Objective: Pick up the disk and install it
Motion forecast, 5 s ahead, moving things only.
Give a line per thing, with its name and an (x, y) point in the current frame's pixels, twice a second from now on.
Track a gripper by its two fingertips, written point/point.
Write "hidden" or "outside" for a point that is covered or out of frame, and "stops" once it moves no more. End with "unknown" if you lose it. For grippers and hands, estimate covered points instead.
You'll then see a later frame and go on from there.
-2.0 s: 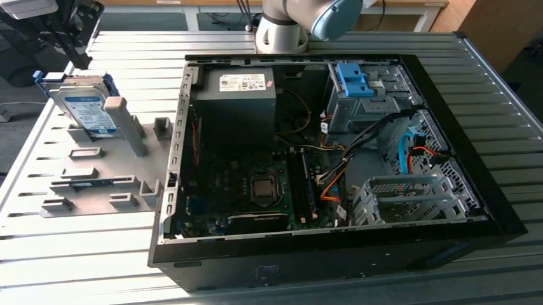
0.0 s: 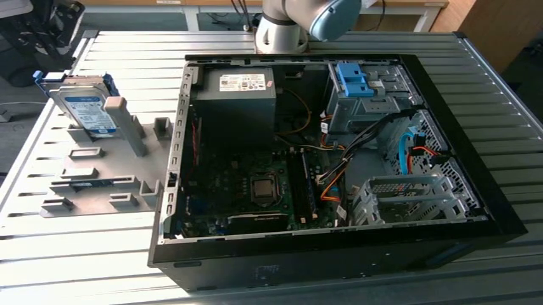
gripper: (75, 67)/(75, 67) (64, 67)/(63, 67) (56, 66)/(56, 66) stops

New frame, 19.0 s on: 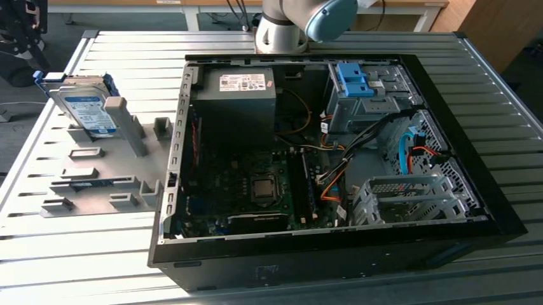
gripper: (48, 69)/(47, 69) (50, 71)/(50, 71) (53, 70)/(52, 70) (54, 70)/(53, 71) (56, 69)/(51, 75) (60, 67)/(49, 80) (60, 68)/(51, 83) stops

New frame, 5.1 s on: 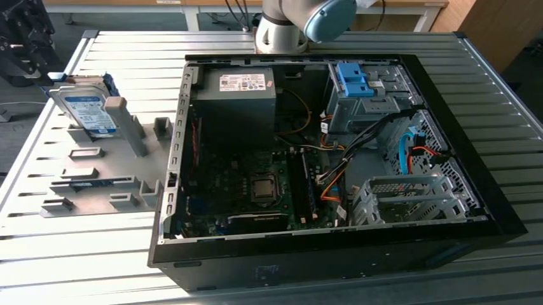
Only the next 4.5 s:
gripper: (60, 68)/(52, 87) (60, 70)/(51, 88) (62, 74)/(53, 92) (64, 79)/(56, 96) (66, 82)/(59, 98) (68, 81)/(61, 95) (67, 82)/(61, 96) (68, 84)/(60, 100) (68, 87)/(61, 102) (68, 88)/(62, 101)

